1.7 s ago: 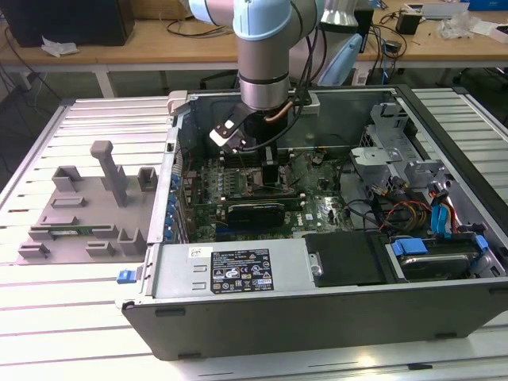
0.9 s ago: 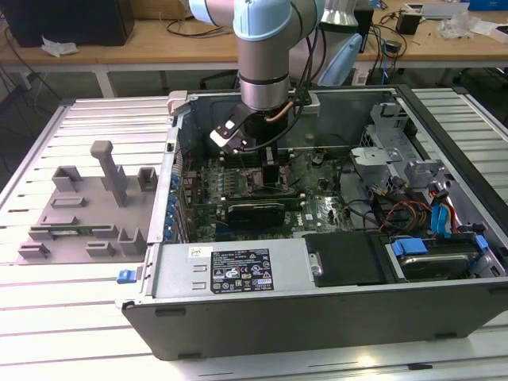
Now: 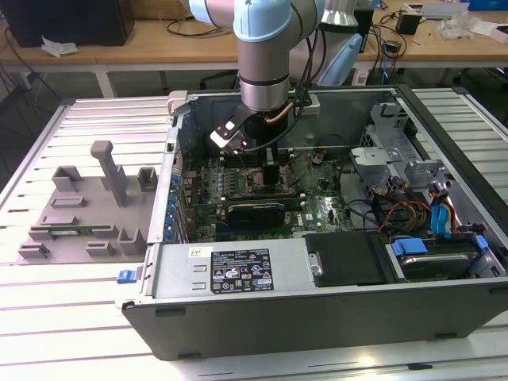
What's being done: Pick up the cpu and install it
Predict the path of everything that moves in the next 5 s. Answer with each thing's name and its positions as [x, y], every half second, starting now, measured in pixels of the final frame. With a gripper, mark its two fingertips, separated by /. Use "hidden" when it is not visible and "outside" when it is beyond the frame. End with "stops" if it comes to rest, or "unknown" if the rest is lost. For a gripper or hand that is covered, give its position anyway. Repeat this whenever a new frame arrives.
gripper: [270, 191]/[267, 174] [270, 190]/[267, 172] [269, 190]/[267, 173] [269, 189]/[267, 174] [269, 189]/[267, 174] [269, 190]/[267, 174] [270, 187]/[267, 169] [270, 183]/[268, 166] [269, 181]/[268, 170] [269, 178]/[268, 174] [269, 176]/[269, 176]

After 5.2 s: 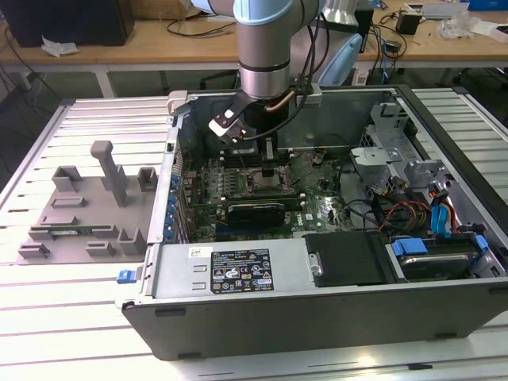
gripper: [268, 176]/[268, 176] [267, 178]/[267, 178] [267, 179]/[267, 179] [267, 180]/[267, 180] [267, 181]/[267, 180] [267, 179]/[267, 179] [267, 172]/[267, 172] [268, 167]/[268, 166] stops

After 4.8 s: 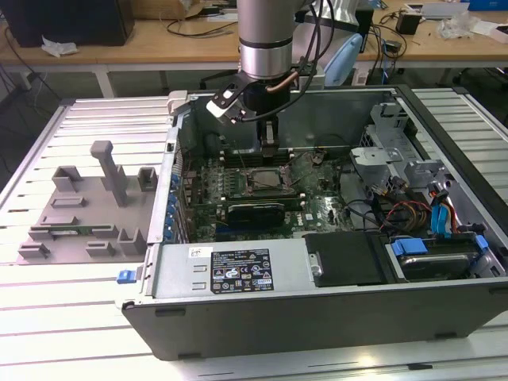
gripper: [268, 164]/[268, 164] [268, 164]/[268, 163] [268, 160]/[268, 160] [268, 160]/[268, 160] [270, 160]/[270, 160] [273, 160]/[273, 160] [276, 160]/[276, 159] [283, 160]/[283, 159] [284, 158]/[284, 158] [284, 152]/[284, 152] [287, 152]/[287, 152]

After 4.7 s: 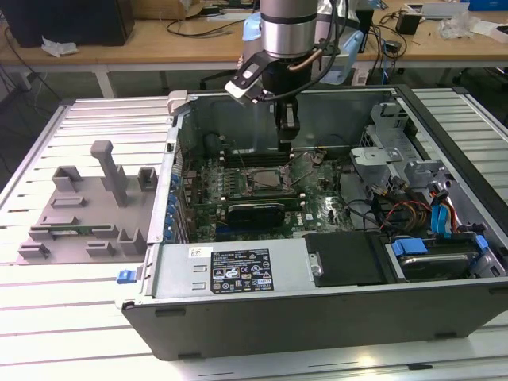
gripper: [285, 152]/[285, 152] [290, 152]/[290, 151] [301, 152]/[301, 151] [317, 151]/[317, 151] [324, 152]/[324, 151] [325, 156]/[325, 156] [323, 163]/[323, 162] [322, 165]/[322, 165] [320, 165]/[320, 165] [317, 165]/[317, 165] [311, 164]/[311, 163]

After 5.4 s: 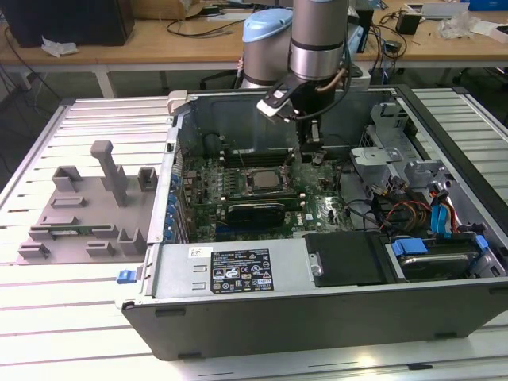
metal CPU socket cover: [287, 164] [283, 167] [278, 170] [274, 173] [269, 176] stops
gripper: [305, 163]/[305, 163] [298, 162]/[298, 162] [288, 161]/[288, 161] [287, 161]/[287, 161] [284, 162]/[284, 161] [280, 164]/[280, 164] [274, 169]/[274, 169] stops

